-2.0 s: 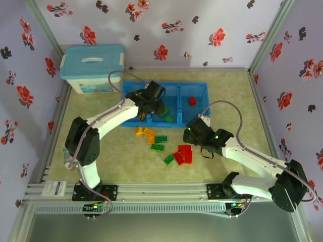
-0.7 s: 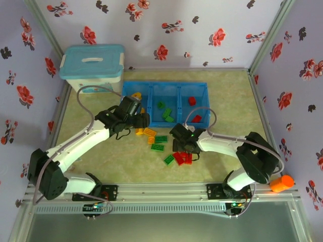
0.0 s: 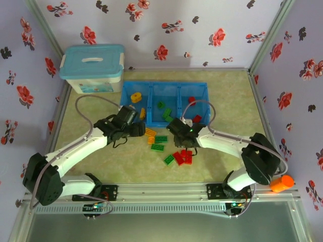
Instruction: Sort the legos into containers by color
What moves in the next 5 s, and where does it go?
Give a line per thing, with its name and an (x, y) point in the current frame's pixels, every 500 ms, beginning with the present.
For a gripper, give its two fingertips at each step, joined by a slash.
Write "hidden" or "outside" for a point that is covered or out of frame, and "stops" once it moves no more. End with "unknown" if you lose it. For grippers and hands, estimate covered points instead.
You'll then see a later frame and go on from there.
long green lego brick: (157, 148) (157, 148) (157, 148) hidden hidden hidden (158, 152) (159, 140) (159, 123) (160, 106) (161, 108)
robot's left gripper: (129, 128)/(142, 128) (132, 148)/(145, 149) (135, 152)/(148, 153) (143, 147)/(156, 149) (150, 146)/(163, 148) (154, 145)/(165, 147) (157, 147)/(162, 148) (157, 146)/(161, 147) (160, 108)/(164, 109) (158, 97)/(164, 98) (151, 97)/(163, 98)
robot's right gripper: (180, 141)/(185, 141) (191, 113)/(196, 113) (186, 101)/(200, 103) (188, 109)/(203, 111) (191, 121)/(207, 123) (192, 122)/(207, 125) (193, 122)/(208, 125) (194, 124)/(209, 127) (194, 130)/(209, 134) (192, 137)/(207, 140) (188, 144)/(201, 146)

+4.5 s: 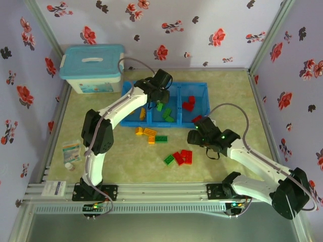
small red lego brick: (184, 153) hidden hidden hidden hidden hidden hidden (189, 112) (186, 109) stops
robot's left gripper: (157, 97)/(165, 97) (151, 97)/(162, 99) (142, 117)/(153, 118) (136, 123)/(148, 124) (133, 128)/(144, 128) (132, 129)/(143, 130) (139, 141)/(150, 143) (148, 150)/(159, 155) (161, 156)/(171, 162) (166, 159)/(171, 163) (163, 131)/(168, 133)
robot's right gripper: (192, 137)/(207, 140) (188, 145)/(200, 146) (182, 152)/(192, 152) (178, 151)/(185, 151) (179, 150)/(184, 150) (178, 141)/(182, 141) (192, 119)/(196, 120) (189, 104)/(201, 106) (193, 112)/(205, 115) (198, 121)/(210, 125) (201, 131)/(213, 135)

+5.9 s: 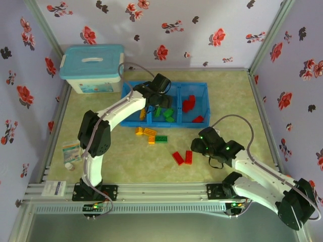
long red lego brick: (189, 157) (189, 157) (189, 157) (188, 157) (188, 148) (198, 119) (198, 109) (199, 110) hidden (199, 110) (199, 110)
robot's left gripper: (157, 101)/(168, 103) (150, 102)/(162, 104) (138, 113)/(150, 114) (126, 124)/(138, 124) (118, 136)/(131, 136) (120, 151)/(132, 151) (121, 154)/(133, 153) (121, 147)/(135, 146) (126, 135)/(138, 132) (132, 131)/(141, 129) (128, 133)/(136, 130)
robot's right gripper: (195, 145)/(207, 149) (192, 150)/(205, 153) (186, 154)/(198, 156) (184, 152)/(191, 153) (182, 145)/(188, 145) (199, 114)/(204, 115) (192, 99)/(201, 101) (186, 94)/(202, 98) (191, 116)/(205, 120) (194, 123)/(207, 127) (195, 123)/(208, 128)

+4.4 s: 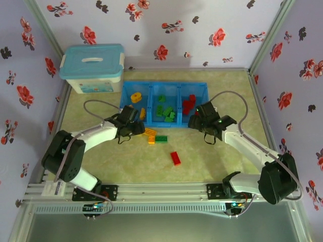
long red lego brick: (176, 158) (176, 158) (176, 158) (176, 158) (176, 158) (176, 158) (176, 158) (176, 158) (176, 158) (176, 153) (190, 129)
robot's left gripper: (131, 130)/(141, 128) (131, 131)/(139, 129) (124, 135)/(136, 131) (125, 135)/(133, 133) (126, 129)/(133, 128) (126, 111)/(133, 109) (128, 104)/(136, 102) (123, 100)/(136, 97) (117, 115)/(130, 112) (112, 124)/(125, 121) (116, 144)/(128, 141)
robot's right gripper: (193, 122)/(207, 126) (195, 123)/(208, 128) (195, 123)/(208, 128) (196, 124)/(209, 128) (197, 127)/(210, 131) (199, 130)/(211, 135) (197, 134)/(210, 138) (183, 146)/(198, 147) (170, 155)/(182, 152) (172, 154)/(177, 153) (189, 124)/(194, 123)

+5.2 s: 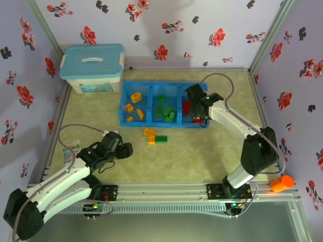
long red lego brick: (198, 117) (196, 110) (193, 112) (194, 113) hidden hidden hidden hidden hidden hidden hidden
robot's left gripper: (118, 150)/(130, 148) (122, 155)/(133, 154) (123, 156)/(135, 154) (128, 151)/(141, 150) (138, 140)/(148, 139) (143, 138)/(152, 137) (136, 140)/(144, 139) (130, 140)/(143, 139) (135, 143)/(143, 143) (134, 133)/(140, 133) (130, 109)/(136, 108)
robot's right gripper: (197, 114)/(202, 115) (193, 103)/(198, 103) (187, 100)/(195, 100) (187, 103)/(197, 104) (192, 115)/(203, 117) (194, 119)/(204, 121) (193, 119)/(203, 121) (188, 121)/(198, 123) (189, 123)/(199, 125) (190, 127)/(200, 129) (187, 132)/(196, 133)

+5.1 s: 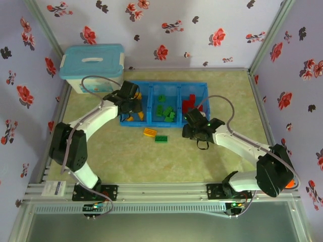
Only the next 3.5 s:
long yellow lego brick: (150, 133) (150, 133) (150, 133) (150, 133) (150, 133) (148, 137) (146, 142) hidden
robot's left gripper: (130, 108)/(139, 107) (131, 113)/(144, 112) (137, 132)/(148, 132) (139, 133)/(150, 133) (142, 130)/(153, 129) (141, 131)/(150, 131) (134, 140)/(144, 140) (136, 142)/(150, 143)

